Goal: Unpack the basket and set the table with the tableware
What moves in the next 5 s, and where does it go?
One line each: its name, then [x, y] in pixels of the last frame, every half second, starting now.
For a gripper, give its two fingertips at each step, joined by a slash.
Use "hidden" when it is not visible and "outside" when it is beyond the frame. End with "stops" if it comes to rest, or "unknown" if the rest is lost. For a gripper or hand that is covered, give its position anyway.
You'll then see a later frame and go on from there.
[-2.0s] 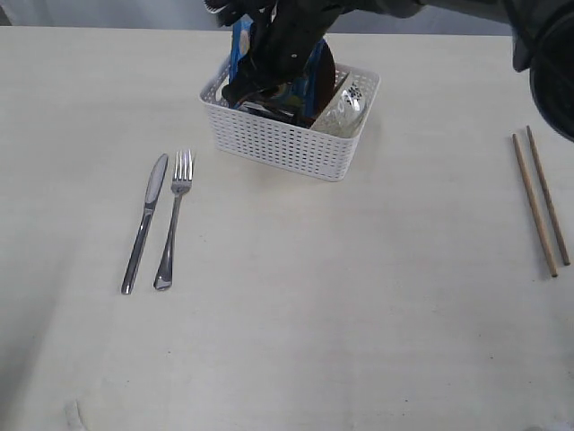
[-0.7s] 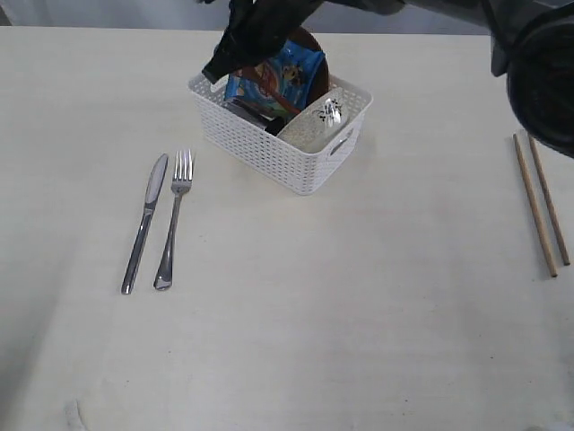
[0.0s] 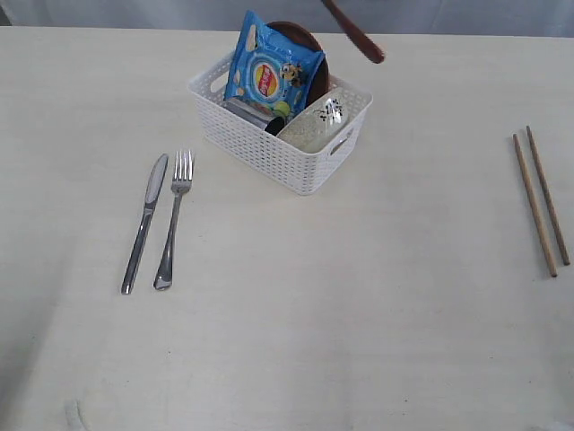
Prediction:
dark wooden spoon: [339, 16] [504, 79] [523, 129] [543, 179] [551, 200] stops
wooden chopstick: [548, 196] [548, 196] [543, 195] [538, 194] stops
robot's right gripper: outside [481, 35]/[485, 33] outside [558, 166]/[563, 167] [548, 164]/[552, 165] [535, 163]/[564, 170] [554, 121]/outside [426, 72]/[456, 74] [271, 130]/[297, 115] [273, 169]/[295, 151] [337, 140]/[361, 119]

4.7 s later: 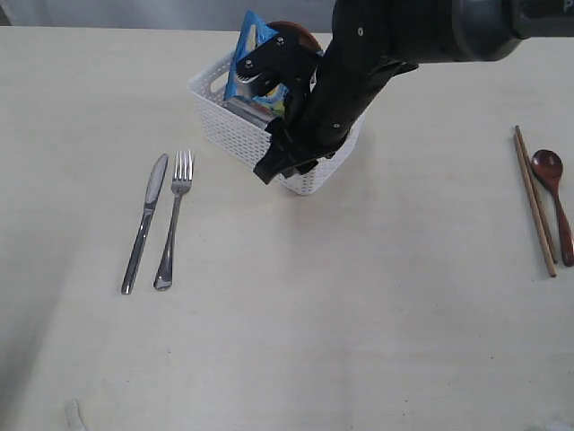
white perforated basket: [281, 124] [292, 115] [304, 106] [309, 102] [316, 106] [322, 108] stops
white ceramic bowl: hidden hidden [361, 84] [361, 84] [361, 90] [369, 64] [390, 42] [417, 36] [413, 13] [330, 122] [247, 231]
blue chip bag: [272, 71] [277, 67] [281, 63] [283, 62] [286, 66] [283, 61] [289, 59] [303, 62] stops
brown round plate: [288, 65] [293, 61] [298, 58] [300, 57] [302, 57] [301, 53] [300, 68] [301, 97] stops
steel cup: [254, 119] [268, 116] [283, 113] [289, 111] [291, 117] [293, 123] stops
robot's right gripper: [285, 172]/[307, 153] [373, 122]/[395, 97] [367, 37]/[400, 16] [342, 69]/[371, 54] [368, 79]/[393, 69] [386, 57]/[390, 55] outside outside outside [348, 170]/[353, 170] [283, 219]/[287, 219]

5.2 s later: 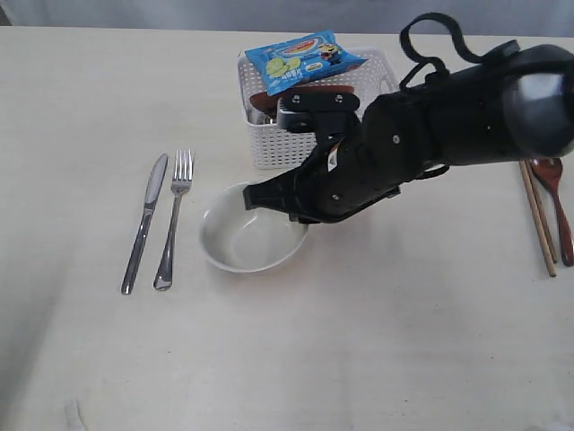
white ceramic bowl: [255, 227] [266, 230] [274, 232] stops
blue chip bag: [303, 62] [303, 62] [303, 62] [303, 62] [303, 62] [302, 59] [323, 53] [442, 53] [535, 64] [528, 106] [526, 120]
robot's right gripper: [294, 213]/[298, 212] [314, 224]/[319, 223] [311, 113]/[354, 113] [378, 59]/[416, 70] [347, 38]/[373, 68] [334, 46]/[348, 71] [349, 5]/[349, 6] outside [569, 43]/[570, 44] [539, 67]/[565, 94] outside

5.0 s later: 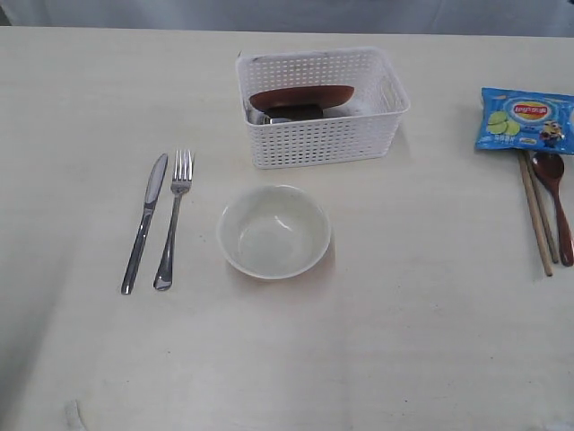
brown round plate: [301, 97] [301, 97] [301, 97] [299, 100] [326, 45] [368, 6] [466, 28] [493, 72] [483, 87] [471, 97] [465, 100]
steel cup: [293, 122] [293, 122] [293, 122] [291, 122] [291, 114] [292, 105] [294, 97] stops
wooden chopstick: [533, 205] [533, 205] [533, 205] [533, 205] [533, 205] [533, 205] [533, 205] [532, 204] [520, 199] [509, 197] [504, 197]
wooden chopstick: [537, 195] [536, 195] [536, 195] [536, 195] [536, 195] [536, 195] [536, 195] [536, 195] [527, 192] stops
robot's right gripper: outside [304, 90]/[324, 68] [311, 84]/[325, 52] [308, 107]/[318, 84] [318, 94]/[320, 88] outside [472, 2]/outside [464, 79]/[468, 74] [451, 110]/[454, 106] [445, 113]/[468, 86] outside

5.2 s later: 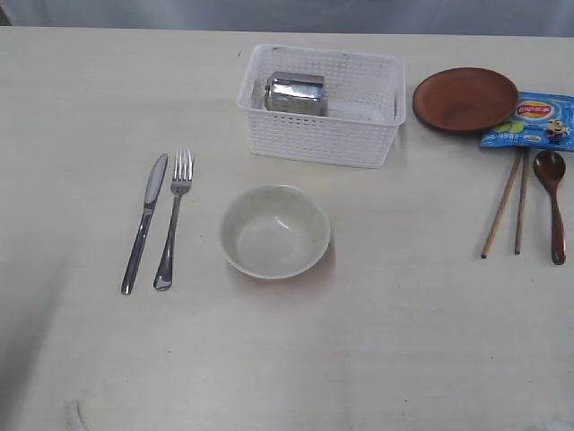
blue chip bag: [530, 119] [530, 115] [530, 111] [531, 43] [488, 43] [448, 85] [458, 98] [460, 102] stops
robot's right gripper: outside [562, 129]/outside outside outside [516, 28]/[516, 29] [483, 96]/[483, 96] [499, 111]/[504, 116] [514, 58]/[533, 71] [461, 26]/[461, 26] [358, 144]/[358, 144] [375, 199]/[375, 199]

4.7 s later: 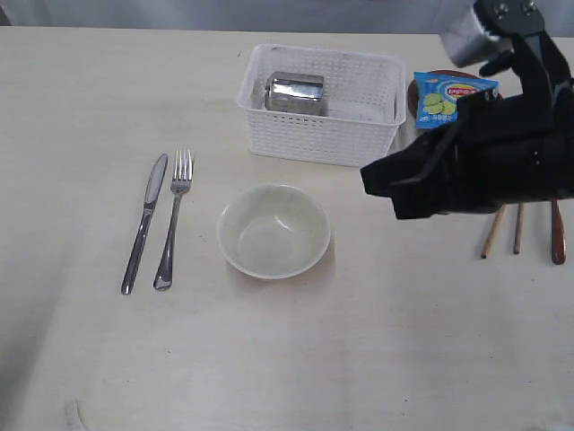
steel cup: [295, 93] [295, 93] [295, 93] [295, 93] [295, 93] [295, 93] [289, 92] [308, 81] [304, 62] [263, 73] [213, 95]
robot's right gripper: [370, 178]/[370, 178] [384, 164]/[384, 164] [331, 13]/[331, 13] [312, 54]/[312, 54] [323, 59]/[348, 70] [304, 76]/[329, 88] [291, 80]/[314, 92] [296, 72]/[299, 74] [292, 38]/[296, 37] [165, 69]/[170, 67] [147, 101]/[151, 99]

